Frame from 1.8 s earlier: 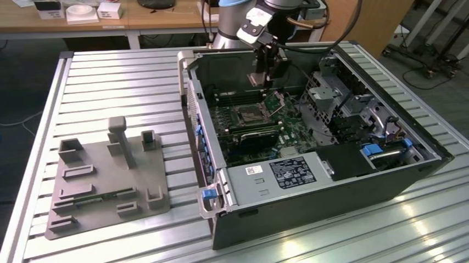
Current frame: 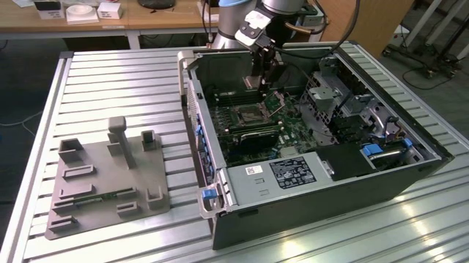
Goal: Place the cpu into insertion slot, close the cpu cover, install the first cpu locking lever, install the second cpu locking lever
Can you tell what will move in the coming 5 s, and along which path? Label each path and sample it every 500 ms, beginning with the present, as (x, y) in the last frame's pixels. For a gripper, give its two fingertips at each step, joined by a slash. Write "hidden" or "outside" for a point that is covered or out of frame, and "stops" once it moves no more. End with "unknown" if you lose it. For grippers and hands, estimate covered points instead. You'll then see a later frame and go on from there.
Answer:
square CPU chip: (254, 81) (253, 82) (253, 84) (252, 86) (252, 88) (252, 89) (252, 91) (251, 92) stops
gripper: (262, 93)/(256, 81) (262, 93)/(256, 81) (262, 95)/(256, 83) (261, 97)/(255, 85) (261, 99)/(255, 87) (260, 101)/(255, 89) (260, 103)/(254, 91) stops

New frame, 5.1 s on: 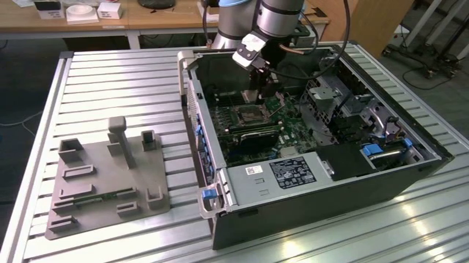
square CPU chip: (251, 95) (251, 95) (251, 96) (251, 96) (251, 97) (251, 99) (250, 101) (250, 103) (250, 105) stops
gripper: (260, 106)/(254, 94) (260, 105)/(255, 93) (260, 106)/(254, 94) (259, 106)/(253, 95) (259, 107)/(253, 95) (258, 108)/(253, 97) (258, 110)/(253, 98) (257, 112)/(252, 101) (257, 114)/(251, 103) stops

